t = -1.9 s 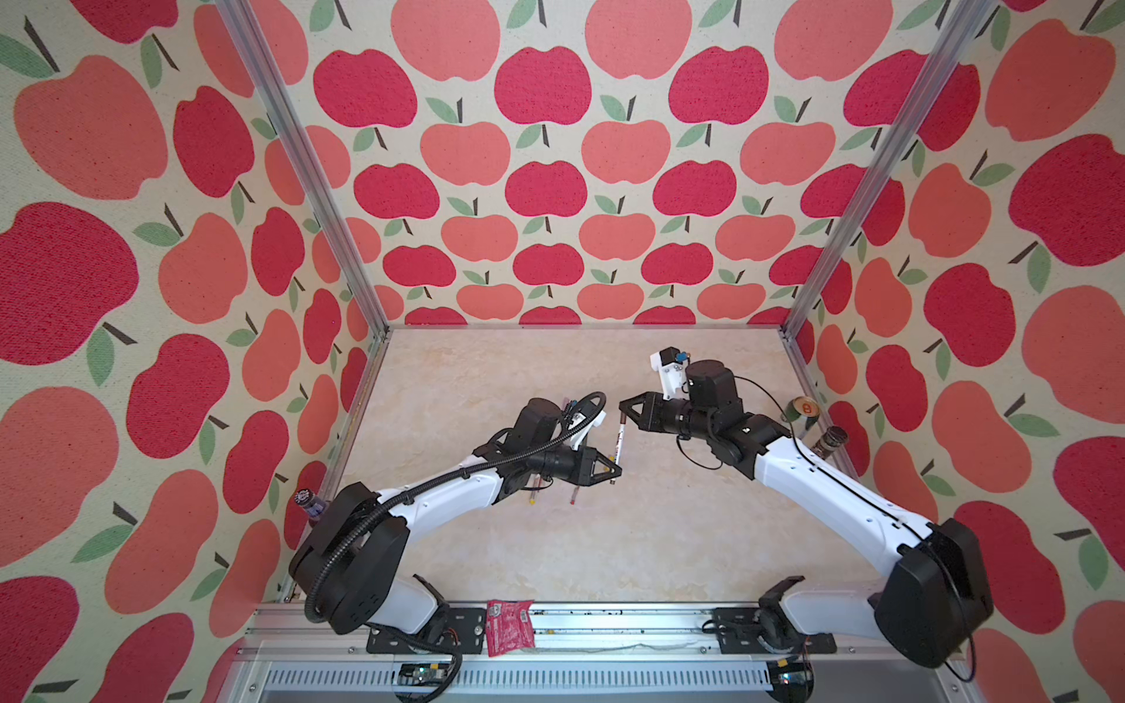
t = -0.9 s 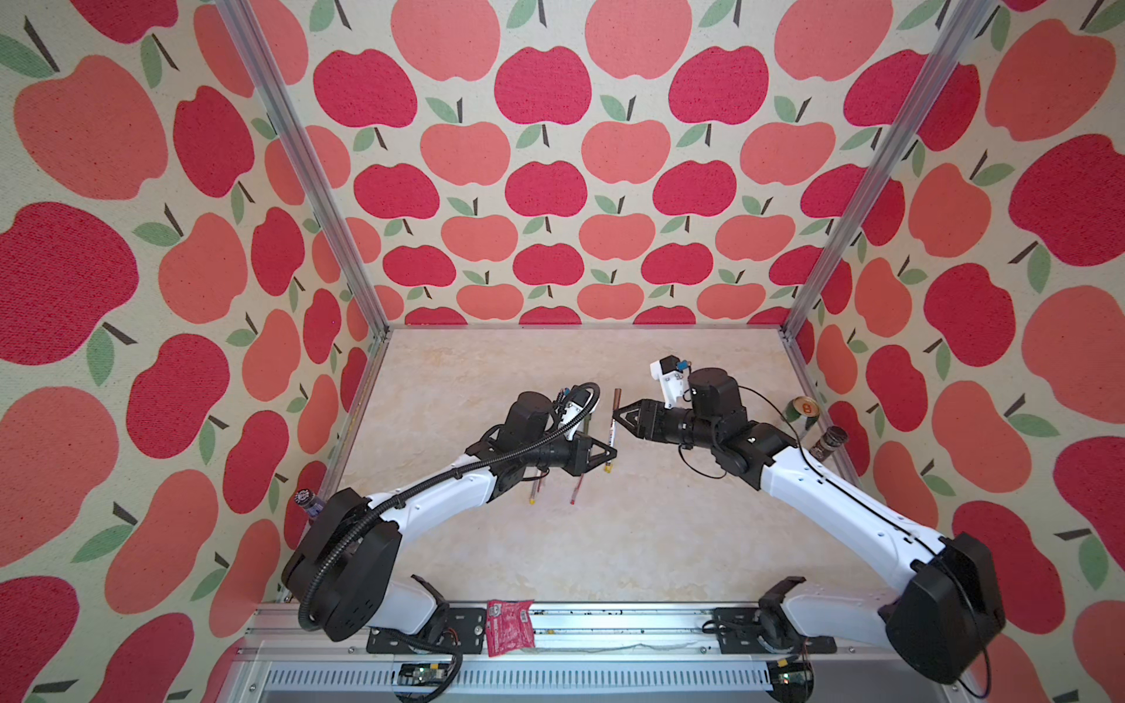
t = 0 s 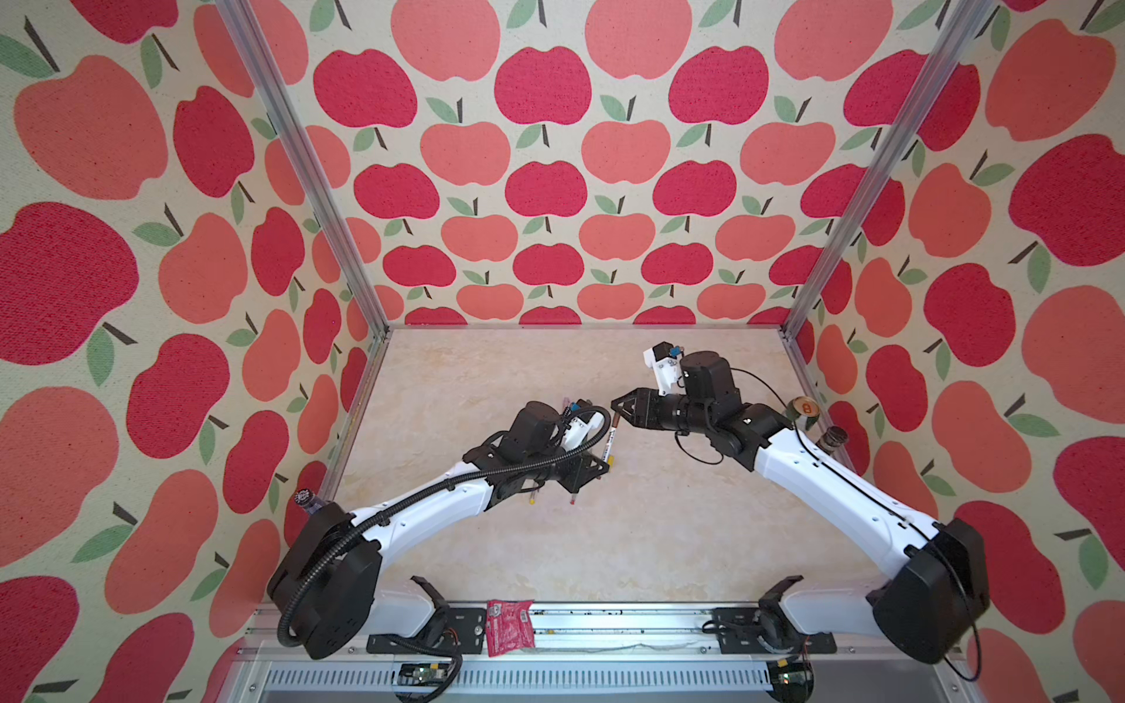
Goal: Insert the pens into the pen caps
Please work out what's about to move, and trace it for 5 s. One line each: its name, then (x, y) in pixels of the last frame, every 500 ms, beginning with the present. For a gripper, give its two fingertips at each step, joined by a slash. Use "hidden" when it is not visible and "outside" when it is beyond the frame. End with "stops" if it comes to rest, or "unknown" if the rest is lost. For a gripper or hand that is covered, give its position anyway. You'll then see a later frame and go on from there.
white marker pen: (608, 446) (608, 443) (607, 437) (612, 425) (617, 418) (620, 417) (615, 424) (582, 428) (542, 420) stops
brown pen cap: (615, 418) (615, 415) (617, 409) (625, 397) (632, 390) (635, 388) (629, 395) (592, 399) (545, 393) stops
left gripper: (608, 464)/(605, 471) (610, 459)/(606, 466) (610, 450)/(606, 457) (615, 439)/(610, 446) (619, 432)/(614, 439) (621, 430)/(616, 437) (617, 439)/(611, 446) (585, 444)/(578, 449) (547, 432)/(538, 434) stops
right gripper: (612, 402)/(613, 409) (613, 404)/(615, 411) (612, 395)/(615, 402) (620, 385)/(622, 393) (627, 380)/(629, 387) (629, 378)/(632, 386) (630, 374)/(632, 383) (635, 378)/(635, 387) (640, 395)/(641, 404) (639, 406)/(641, 414) (638, 409)/(640, 416)

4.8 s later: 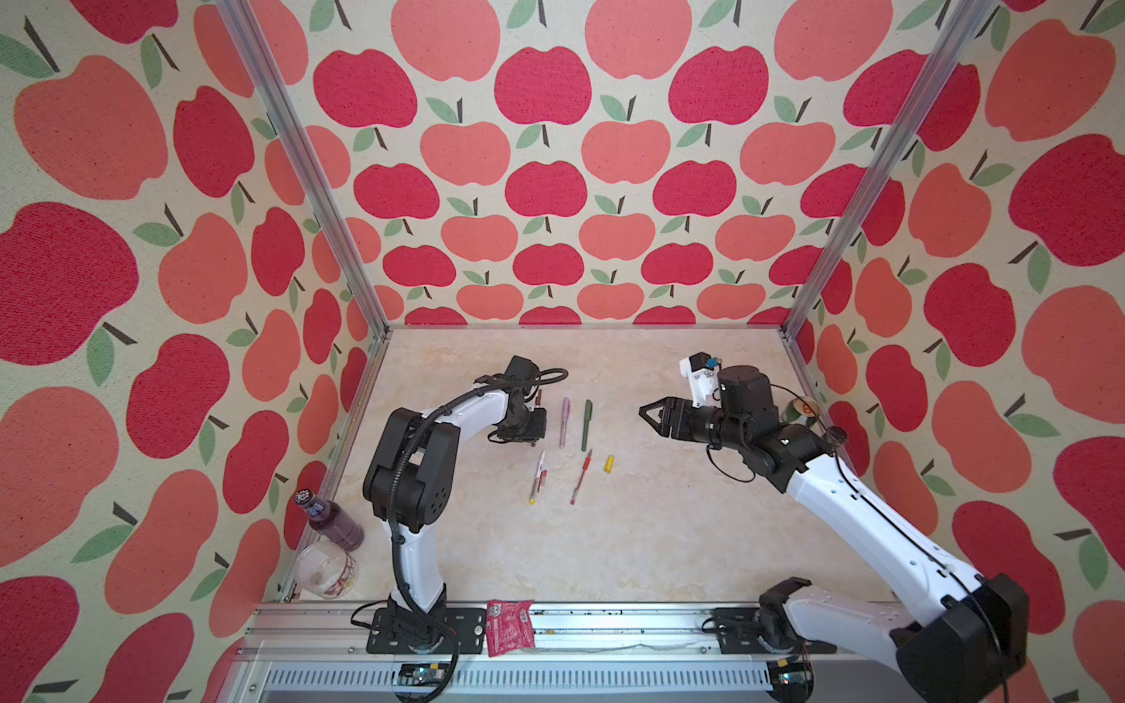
red pen: (580, 478) (580, 478) (580, 478) (580, 478) (580, 478) (580, 478) (580, 478) (580, 478) (597, 466) (614, 453) (621, 450)
left gripper: (541, 434)/(533, 434) (543, 433)/(531, 433) (544, 432)/(531, 432) (547, 427)/(533, 427) (561, 421)/(545, 423) (579, 484)/(562, 484) (587, 491)/(570, 488) (584, 485)/(575, 483) (601, 469)/(595, 471) (618, 453)/(615, 459) (623, 449)/(621, 456)
right gripper: (638, 408)/(640, 415) (638, 411)/(640, 418) (638, 411)/(640, 418) (638, 412)/(640, 419) (638, 418)/(640, 426) (641, 432)/(642, 440) (644, 429)/(645, 438) (645, 431)/(647, 439) (633, 424)/(636, 434) (620, 418)/(625, 429) (613, 418)/(618, 428)

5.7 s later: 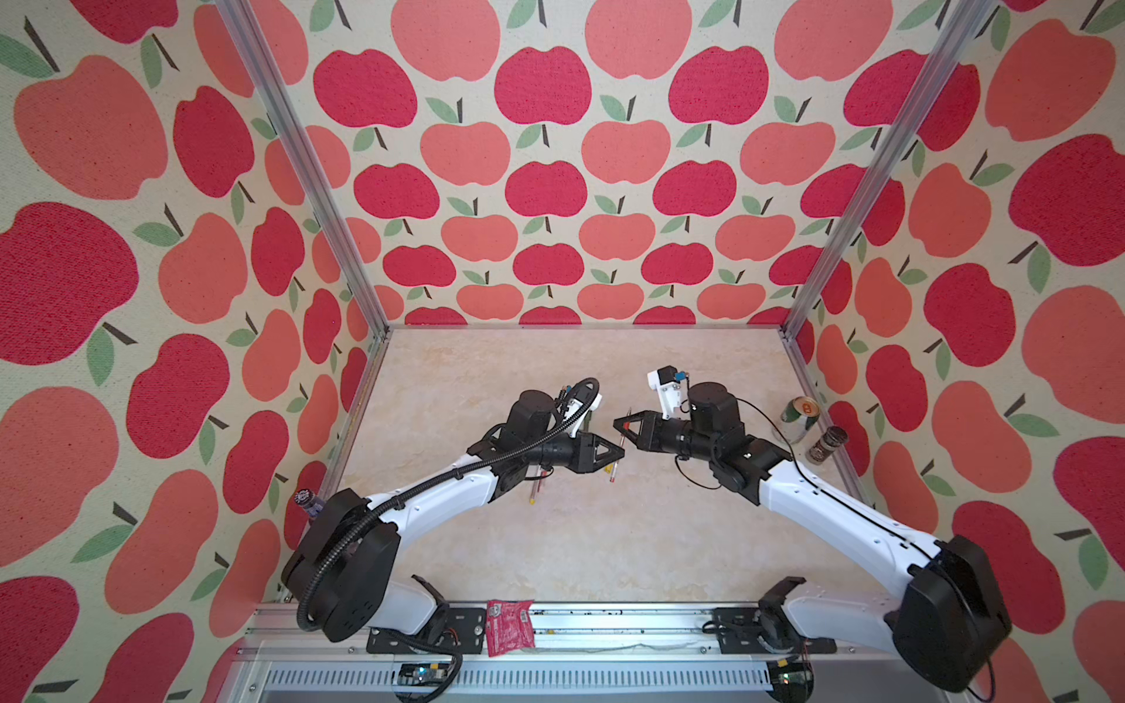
red pen: (621, 450) (619, 448) (615, 448) (544, 440) (492, 439) (492, 445) (492, 446) (494, 445) (503, 444) (529, 445) (575, 456)
translucent red pen cap: (541, 478) (541, 478) (541, 478) (541, 478) (541, 478) (541, 478) hidden hidden hidden hidden (605, 392)
left gripper: (624, 450)/(622, 457) (626, 452)/(624, 459) (622, 452)/(621, 459) (551, 451)/(545, 453) (500, 455)/(491, 455) (501, 461)/(492, 461) (501, 461)/(492, 461) (502, 459)/(494, 459) (512, 457)/(503, 459) (538, 455)/(531, 460) (582, 466)/(578, 473)
right gripper: (613, 418)/(617, 427) (612, 417)/(615, 425) (608, 415)/(613, 425) (581, 440)/(587, 451) (549, 462)/(557, 471) (537, 477)/(549, 481) (538, 480)/(547, 483) (537, 478)/(544, 482) (546, 468)/(553, 474) (573, 429)/(578, 436) (597, 400)/(599, 407)

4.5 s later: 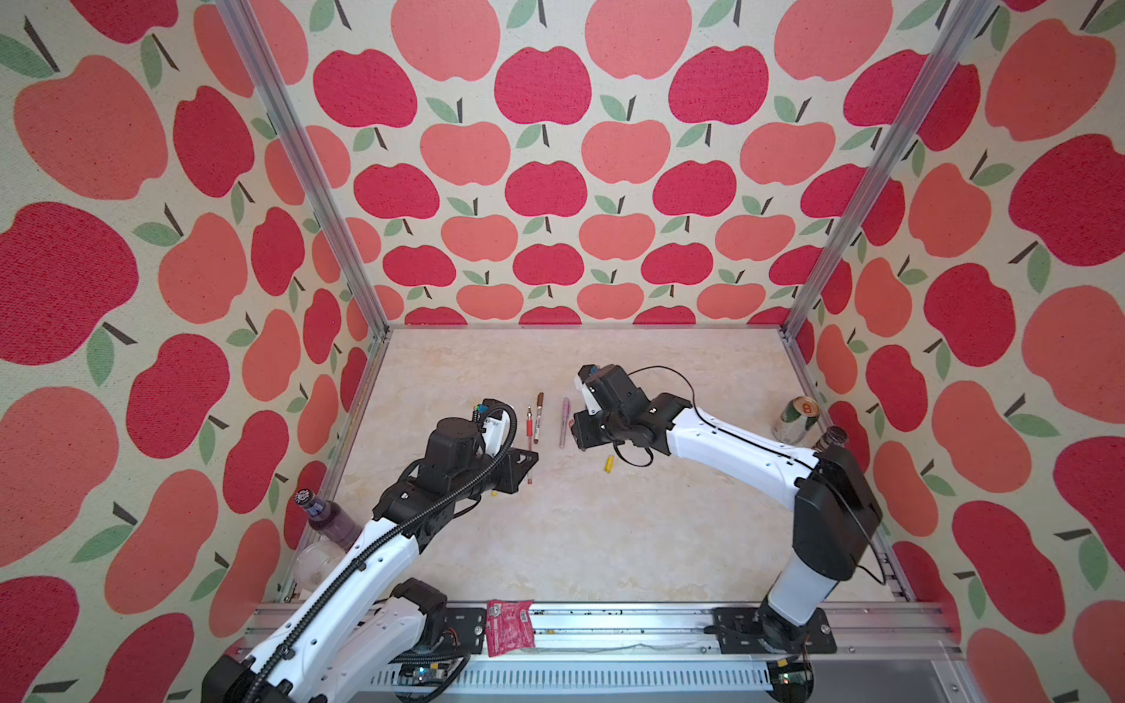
red pen: (529, 445) (575, 456) (594, 455) (596, 452) (595, 450) (594, 447) (592, 446) (589, 445) (588, 446) (594, 461) (596, 463)
translucent red pen cap: hidden (605, 392) (603, 393) (603, 396) (601, 398) (598, 400) (595, 401) (593, 404) (593, 409) (607, 424) (609, 427)
left gripper: (538, 455)/(531, 460) (582, 466)/(578, 473) (602, 464)/(598, 471) (605, 462)/(601, 469) (604, 460)/(600, 467) (603, 458)/(599, 465) (601, 455)/(597, 462) (598, 453)/(594, 460) (597, 454)/(593, 461) (602, 471)/(598, 478) (603, 472)/(599, 479)
right gripper: (573, 429)/(578, 436) (597, 400)/(599, 407) (602, 393)/(603, 400) (601, 396)/(603, 403) (599, 398)/(601, 405) (597, 399)/(598, 406) (594, 400)/(595, 407) (591, 403)/(593, 410) (589, 404)/(592, 413) (602, 400)/(604, 409) (600, 407)/(604, 416)

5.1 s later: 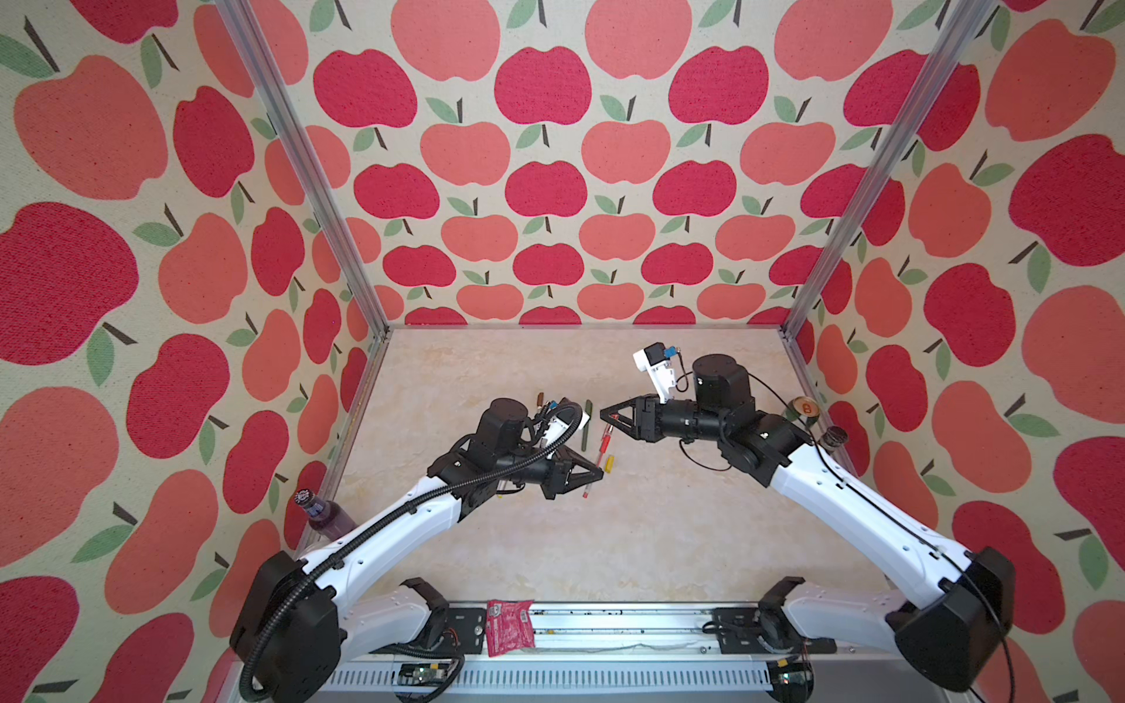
red pen: (596, 462) (596, 459) (598, 452) (600, 444) (602, 436) (605, 428) (606, 423) (601, 427) (589, 443) (589, 443) (599, 434)
translucent red pen cap: (608, 427) (608, 424) (608, 417) (610, 409) (611, 402) (614, 395) (615, 389) (611, 394) (604, 409) stops
left gripper: (603, 471)/(599, 478) (605, 467)/(601, 475) (605, 459)/(602, 466) (608, 451)/(605, 458) (611, 443)/(608, 450) (613, 436)/(609, 443) (613, 431)/(610, 438) (609, 435)/(606, 442) (596, 448)/(592, 455) (596, 450)/(592, 457) (606, 441)/(596, 443)
right gripper: (599, 409)/(603, 418) (601, 410)/(603, 417) (601, 403)/(603, 410) (603, 395)/(605, 402) (604, 388)/(606, 395) (607, 380)/(609, 389) (608, 375)/(610, 384) (604, 380)/(606, 389) (598, 408)/(602, 415) (608, 404)/(610, 413) (649, 397)/(650, 406)

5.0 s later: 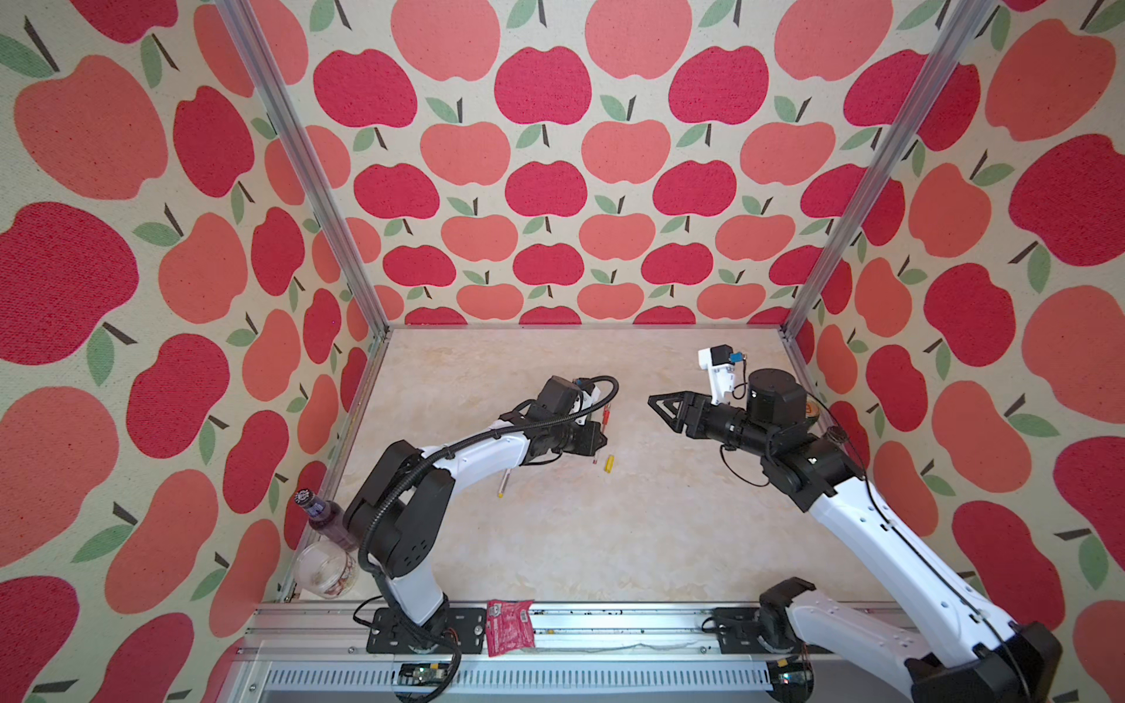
left gripper: (606, 441)/(596, 443) (605, 441)/(596, 441) (606, 441)/(597, 440) (607, 441)/(598, 439) (611, 438)/(599, 436) (615, 436)/(600, 434) (603, 424)/(587, 423) (554, 430)/(539, 431) (515, 467)/(497, 468) (515, 476)/(500, 475) (512, 476)/(503, 476)
right gripper: (649, 397)/(650, 406) (678, 399)/(678, 408) (682, 401)/(682, 410) (686, 403)/(686, 412) (688, 405)/(688, 414) (690, 407)/(690, 415) (683, 418)/(684, 427) (659, 440)/(661, 449) (638, 446)/(642, 454) stops

